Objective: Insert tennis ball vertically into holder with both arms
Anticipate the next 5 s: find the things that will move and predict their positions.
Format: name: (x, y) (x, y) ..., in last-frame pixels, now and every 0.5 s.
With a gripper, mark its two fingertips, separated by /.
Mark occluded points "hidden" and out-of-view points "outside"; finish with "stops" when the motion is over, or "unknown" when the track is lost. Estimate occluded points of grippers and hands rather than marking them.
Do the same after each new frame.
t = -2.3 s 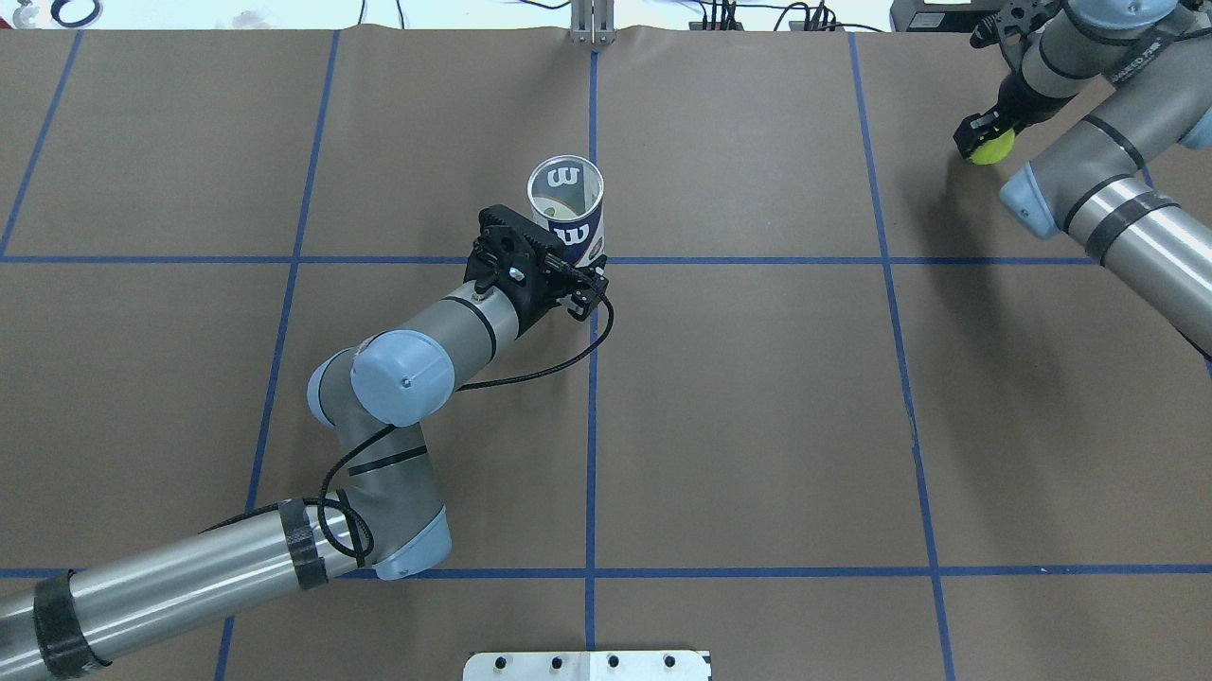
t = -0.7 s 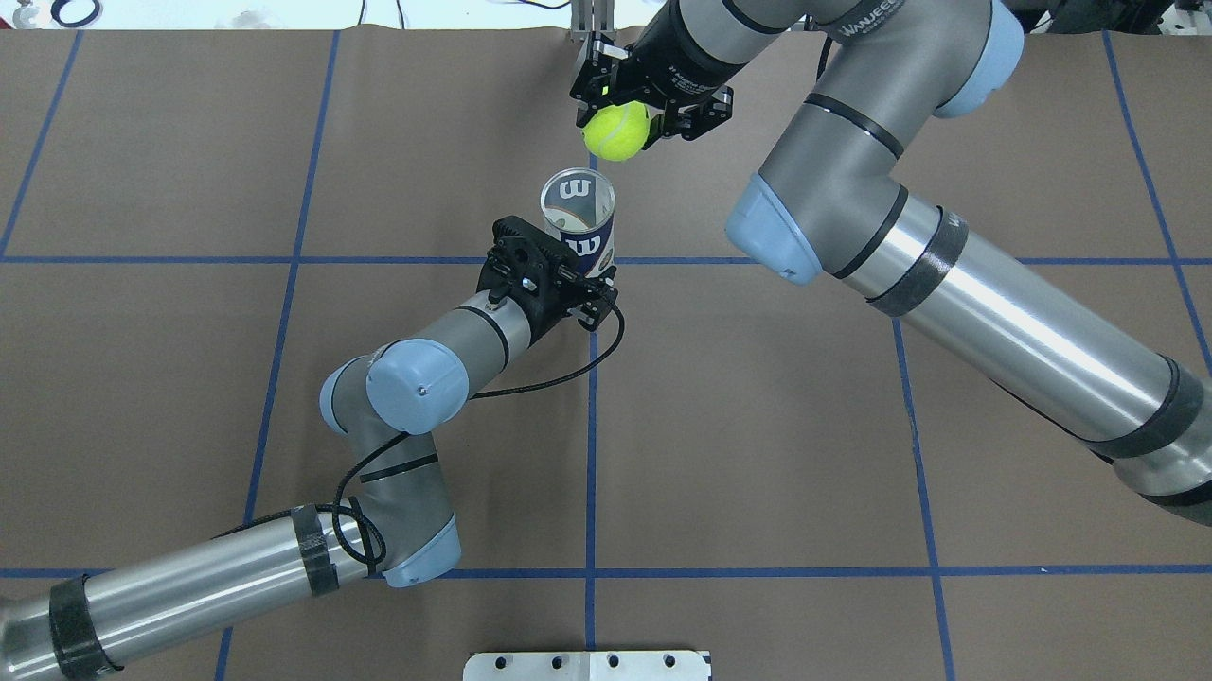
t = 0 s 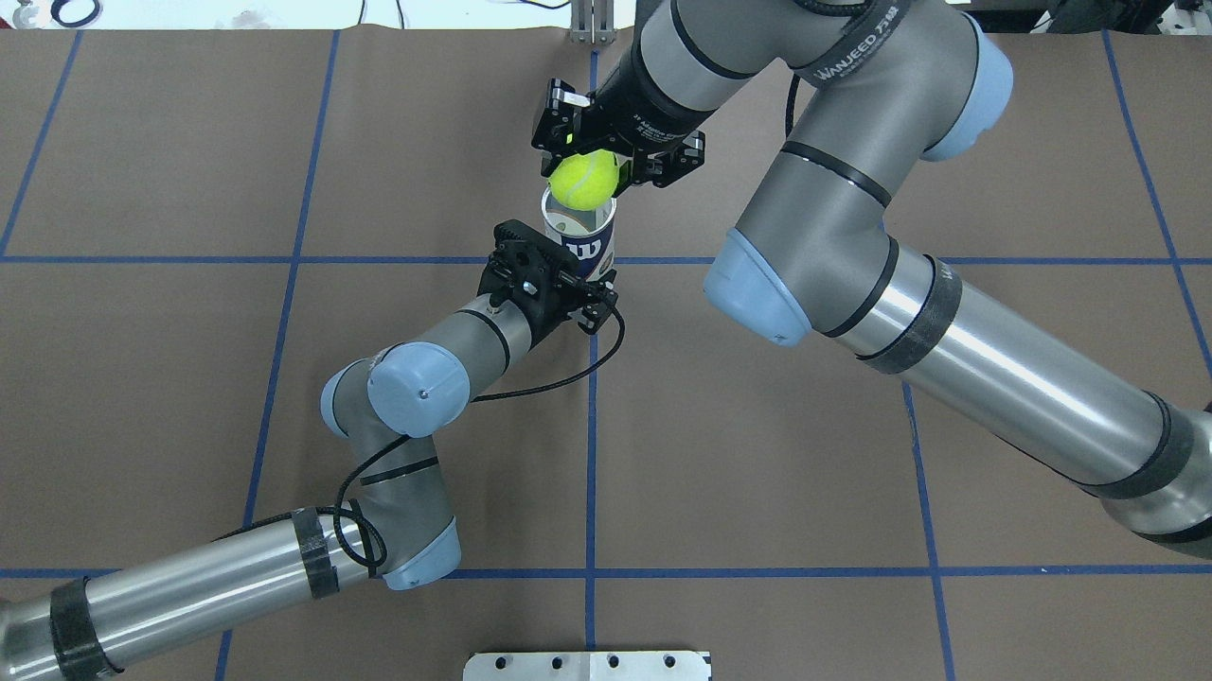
yellow tennis ball: (583, 180) (582, 195) (583, 199) (578, 235) (578, 239) (578, 242) (577, 243) (568, 242) stops
clear tennis ball can: (581, 236) (581, 236) (581, 236) (581, 236) (581, 237) (579, 241) (579, 243) (570, 245) (560, 251) stops
robot's left gripper: (564, 247)/(610, 274) (564, 246)/(610, 273) (564, 246)/(610, 273) (564, 246)/(610, 273) (564, 246)/(610, 273) (554, 244)/(612, 279) (553, 246)/(611, 281) (545, 251)/(602, 286) (511, 266)/(569, 303) (475, 296)/(531, 335) (398, 328)/(454, 373)
robot's right gripper: (550, 170)/(610, 188) (549, 186)/(608, 203) (550, 188)/(610, 204) (541, 180)/(623, 203) (585, 147)/(666, 174) (684, 127)/(761, 152) (722, 119)/(797, 141) (734, 118)/(809, 138) (736, 118)/(811, 139) (748, 114)/(822, 136) (836, 112)/(908, 127)

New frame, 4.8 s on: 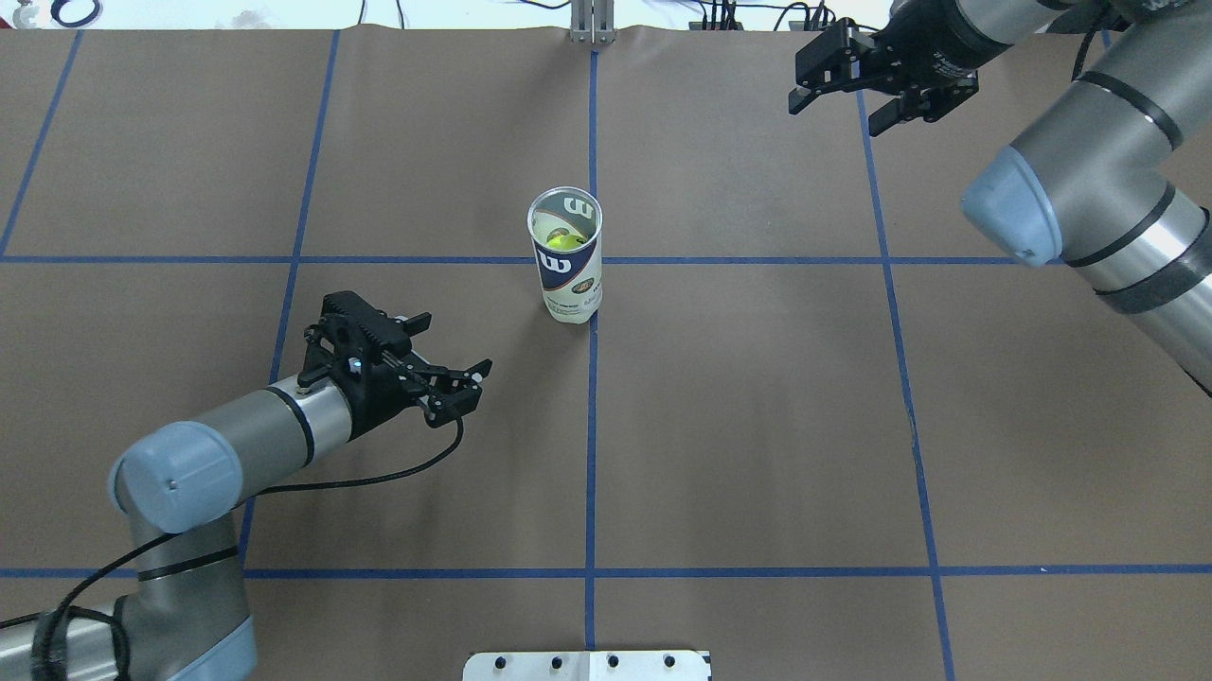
robot's left gripper: (431, 320)/(487, 363) (336, 295)/(396, 338) (207, 243)/(272, 271) (56, 214)/(122, 240) outside outside outside outside outside stops
robot's right gripper: (793, 109)/(866, 129) (935, 127)/(1007, 128) (1148, 179)/outside outside outside outside outside outside outside outside outside

